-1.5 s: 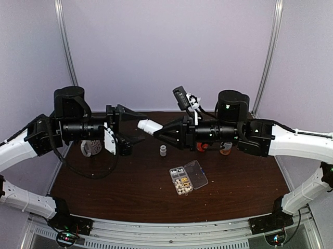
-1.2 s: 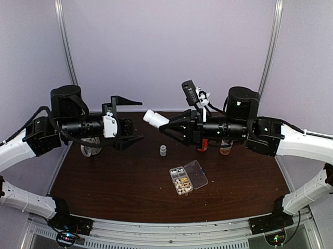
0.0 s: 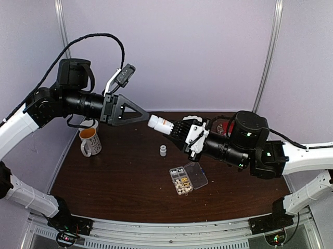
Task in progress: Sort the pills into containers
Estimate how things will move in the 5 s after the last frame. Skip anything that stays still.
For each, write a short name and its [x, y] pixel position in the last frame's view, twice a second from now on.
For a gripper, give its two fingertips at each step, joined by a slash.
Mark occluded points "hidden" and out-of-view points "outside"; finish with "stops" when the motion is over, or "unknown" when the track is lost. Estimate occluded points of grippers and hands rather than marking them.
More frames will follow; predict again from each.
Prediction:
white pill bottle: [161, 125] [159, 124] [157, 123] [156, 122] [157, 123] [158, 126] [151, 139] [144, 152] [143, 153] [143, 153] hidden
robot's left gripper: [146, 116]/[148, 117] [149, 120]/[151, 119] [150, 122]/[151, 122] [149, 121]/[150, 122] [150, 117]/[151, 123] [150, 117]/[150, 126] [141, 127]/[144, 133] [140, 146]/[144, 150] [139, 147]/[143, 150] [131, 143]/[143, 151] [146, 164]/[153, 168]
robot's right gripper: [165, 133]/[169, 122] [163, 132]/[168, 121] [162, 132]/[167, 121] [160, 131]/[164, 121] [162, 131]/[164, 123] [164, 134]/[164, 124] [176, 125]/[187, 107] [186, 135]/[202, 126] [189, 147]/[205, 140] [193, 157]/[209, 151] [205, 167]/[211, 165]

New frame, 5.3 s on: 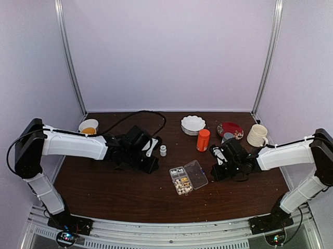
robot's left gripper: [158, 168]/[158, 168] [165, 182]/[166, 182] [171, 183]/[171, 183] [172, 183]/[172, 183] [173, 184]/[173, 184] [169, 177]/[170, 177] [173, 172]/[180, 174] [170, 176]/[177, 178] [164, 183]/[166, 184] [174, 185]/[174, 185] [176, 184]/[177, 184]
robot's right gripper: [212, 173]/[212, 173] [205, 178]/[205, 178] [201, 179]/[201, 179] [195, 177]/[195, 177] [185, 184]/[185, 184] [181, 182]/[181, 182] [181, 182]/[181, 182] [182, 181]/[182, 181] [182, 181]/[182, 181] [182, 181]/[182, 181] [185, 179]/[185, 179]

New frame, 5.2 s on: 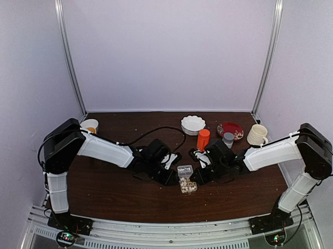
robot's left gripper: [176, 183]/[176, 183] [175, 182]/[175, 182] [175, 182]/[175, 182] [176, 181]/[176, 181] [155, 160]/[158, 161] [93, 138]/[113, 142] [83, 134]/[103, 140] [67, 132]/[88, 134] [63, 137]/[82, 138] [67, 131]/[85, 132] [68, 132]/[85, 133]
robot's right gripper: [191, 179]/[191, 179] [192, 179]/[197, 177] [190, 178]/[194, 177] [190, 178]/[193, 177] [204, 153]/[212, 150] [249, 136]/[270, 137] [250, 134]/[272, 133] [253, 134]/[272, 135] [252, 130]/[270, 132] stops

